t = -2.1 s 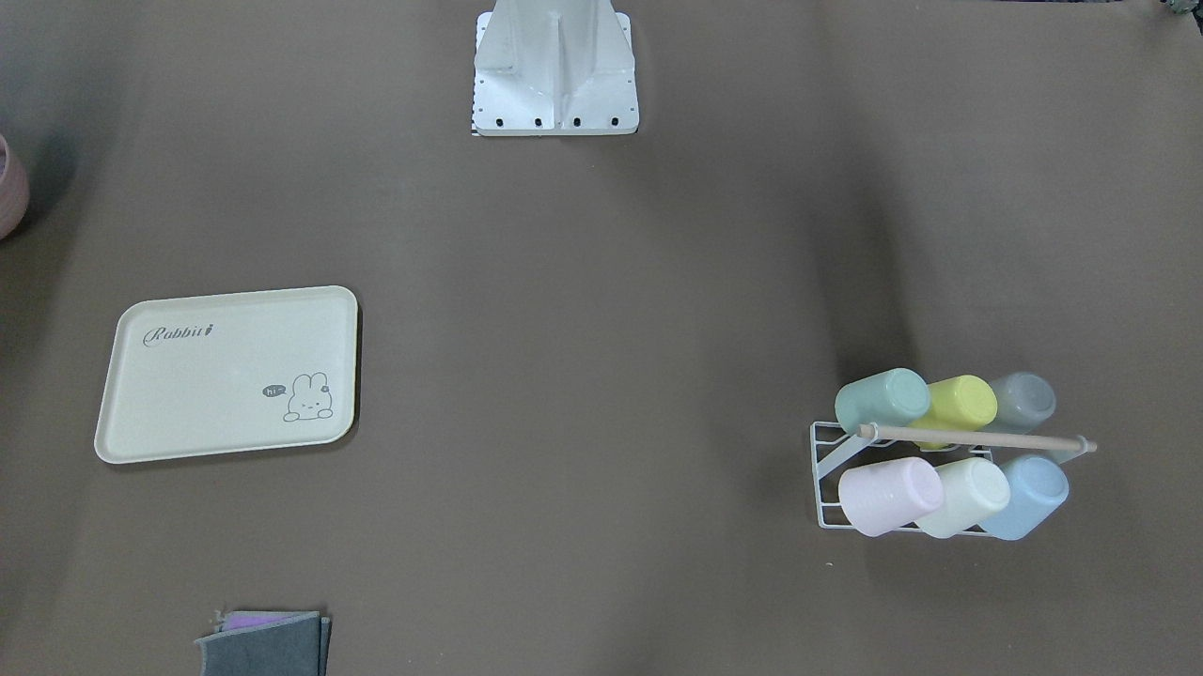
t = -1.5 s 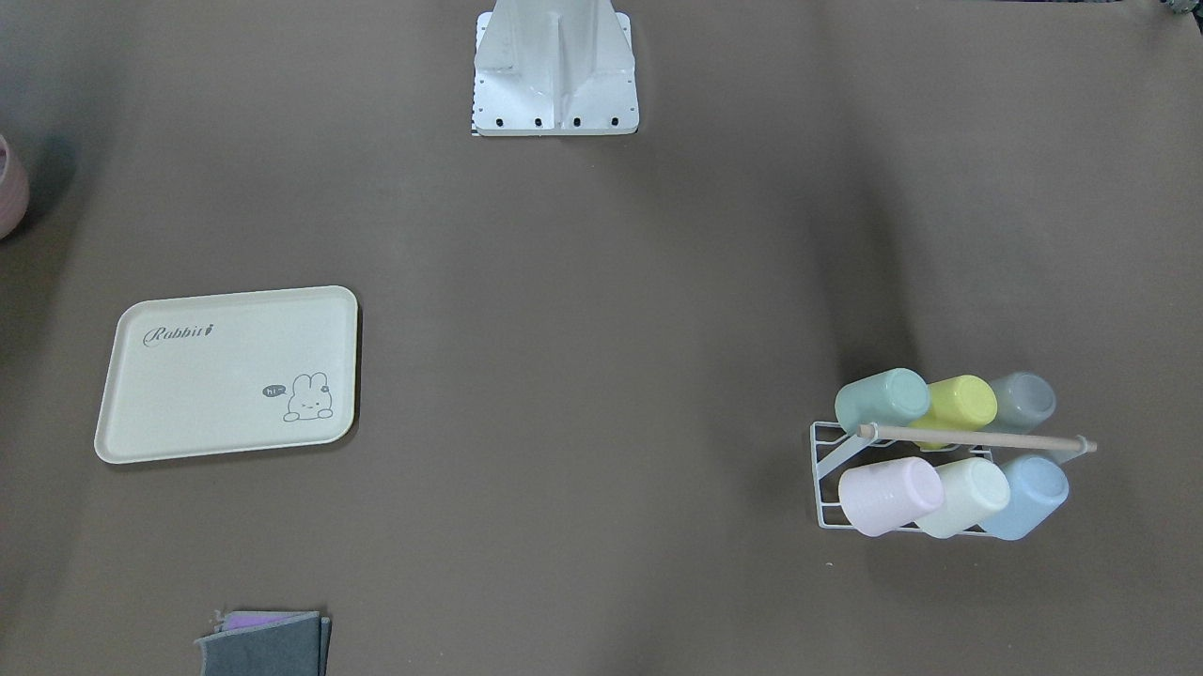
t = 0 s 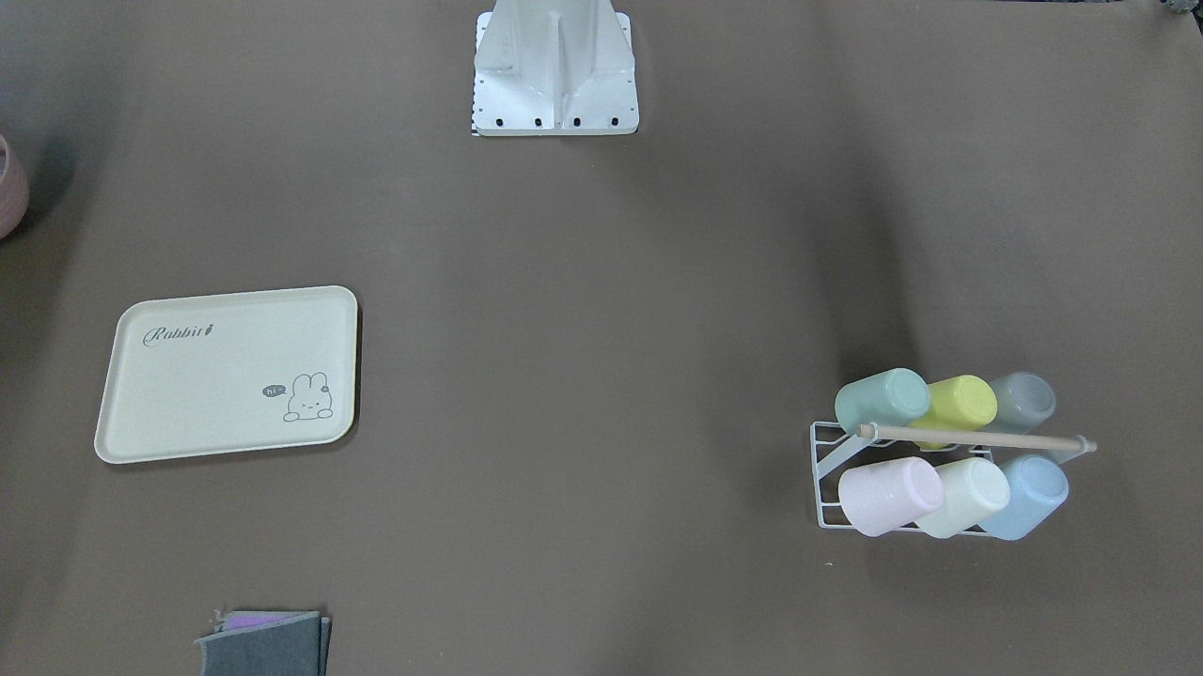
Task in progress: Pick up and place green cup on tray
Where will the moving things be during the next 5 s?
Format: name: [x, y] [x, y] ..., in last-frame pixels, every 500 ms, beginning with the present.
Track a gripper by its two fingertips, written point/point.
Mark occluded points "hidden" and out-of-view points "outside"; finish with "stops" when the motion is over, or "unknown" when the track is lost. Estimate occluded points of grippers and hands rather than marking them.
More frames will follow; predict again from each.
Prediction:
robot's left gripper: outside outside outside outside outside [1113, 226]/[1052, 243] [975, 225]/[903, 227] [866, 199]/[794, 186] [820, 206]/[752, 174] [849, 243]/[807, 208] [846, 256]/[836, 235]
robot's right gripper: outside outside outside outside [88, 374]/[20, 377] [108, 377]/[45, 386] [105, 369]/[53, 380] [118, 373]/[85, 381] [128, 374]/[99, 381] [126, 374]/[106, 379] [123, 374]/[120, 375]

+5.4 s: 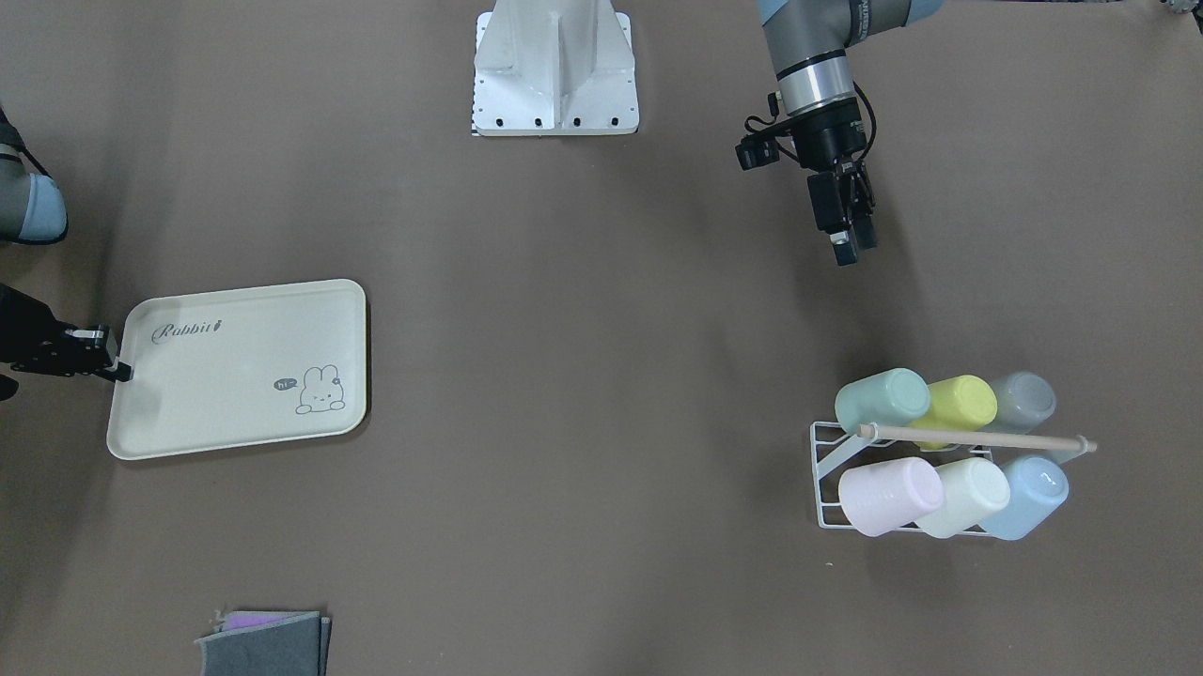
cream rabbit tray: [239, 368] [285, 379] [331, 389] [410, 390] [521, 383] [570, 366] [575, 342] [579, 321] stops
robot's left gripper: [849, 264]/[867, 249] [845, 283]/[890, 267] [825, 311]/[877, 292] [836, 329]/[891, 309] [841, 353]/[898, 331] [845, 378]/[903, 352] [847, 396]/[902, 369] [861, 406]/[917, 378] [867, 416]/[923, 386] [857, 425]/[913, 395] [869, 427]/[912, 404]
robot's right gripper: [124, 374]/[121, 375] [137, 381]/[135, 382] [181, 391]/[179, 391] [303, 389]/[301, 389] [420, 375]/[417, 375] [459, 350]/[456, 351] [455, 323]/[453, 324] stops

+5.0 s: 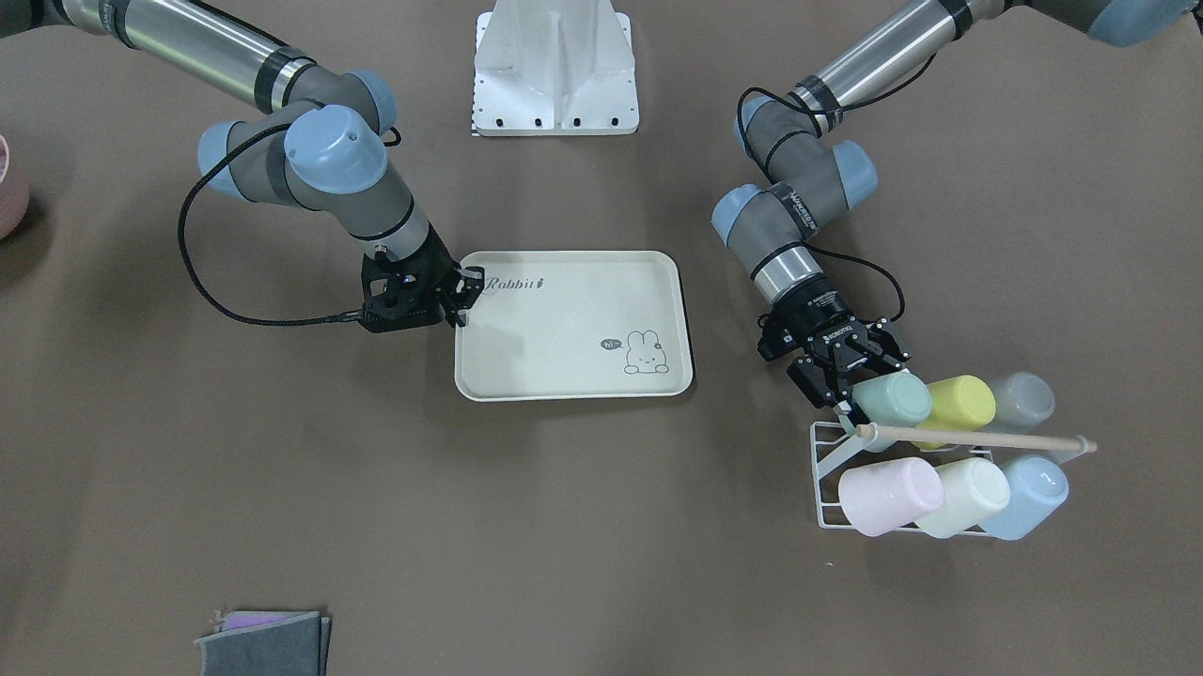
green cup: [885, 404] [899, 397] [914, 385] [921, 363] [921, 335] [837, 337] [738, 345] [661, 342] [596, 334] [571, 321] [557, 314]
robot's left gripper: [869, 427]/[911, 404] [881, 423]/[926, 400] [896, 406]/[944, 383] [909, 373]/[961, 351] [905, 340]/[958, 331] [840, 356]/[868, 362] [747, 371]/[739, 368] [651, 360]/[622, 336] [610, 361]/[578, 329] [582, 344]/[551, 306] [560, 333]/[531, 296]
robot's right gripper: [459, 321]/[456, 322] [459, 322]/[455, 322] [478, 318]/[430, 324] [454, 330]/[389, 335] [351, 342]/[275, 349] [207, 315]/[118, 320] [32, 289]/outside outside outside outside outside

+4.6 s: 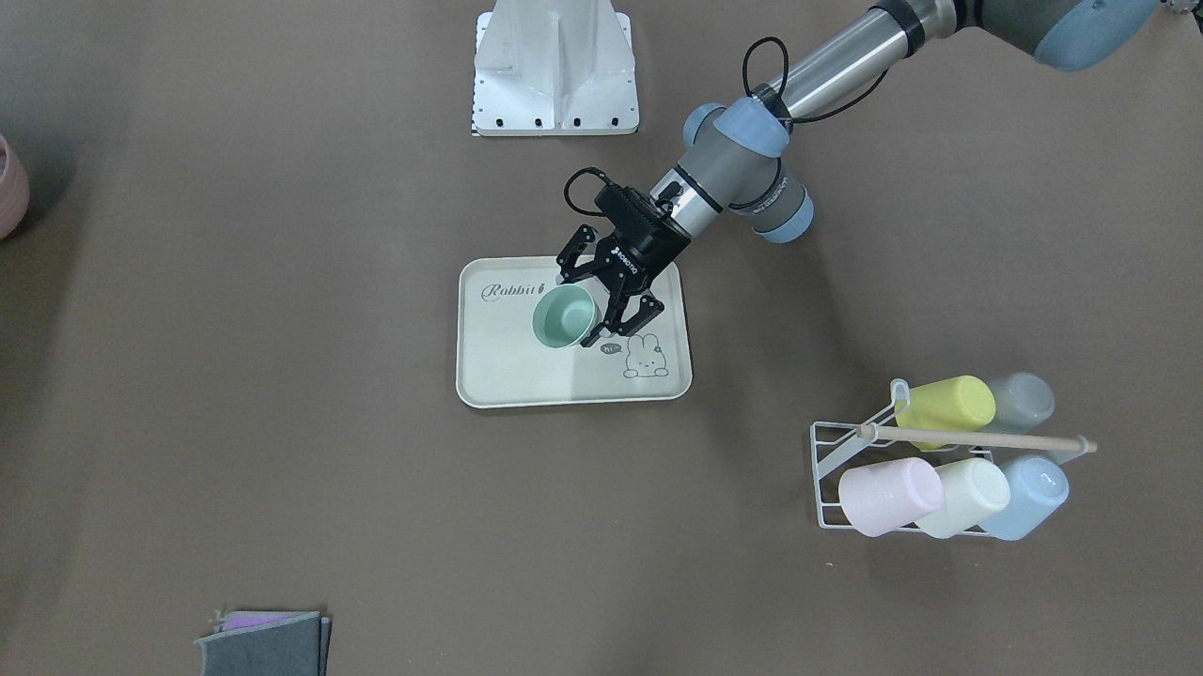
green cup: [568, 319] [556, 314] [549, 309] stops
robot's left gripper: [580, 343]/[549, 305] [559, 333]/[530, 295] [556, 330]/[528, 292] [554, 326]/[527, 288] [549, 325]/[524, 287] [553, 328]/[521, 281] [551, 324]/[518, 274] [521, 300]/[485, 247] [520, 282]/[469, 231] [777, 379]/[691, 331] [1100, 429]/[1002, 407]

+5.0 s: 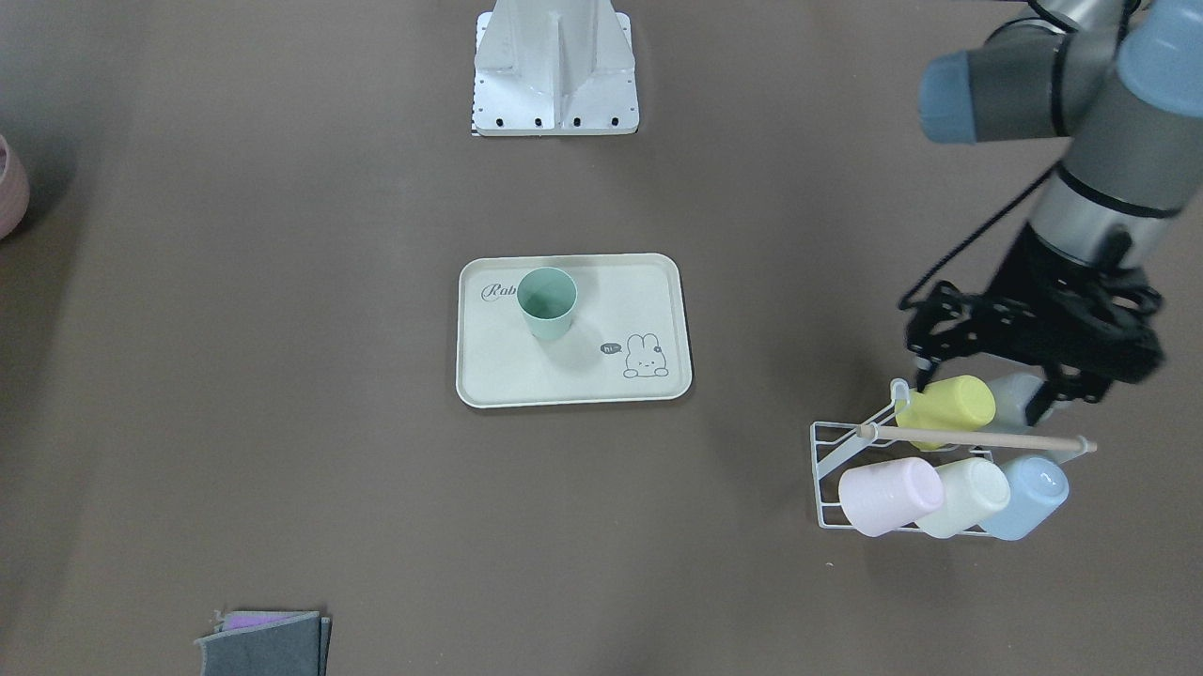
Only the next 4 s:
robot's left gripper: [1083, 427]/[984, 403] outside outside outside outside stops

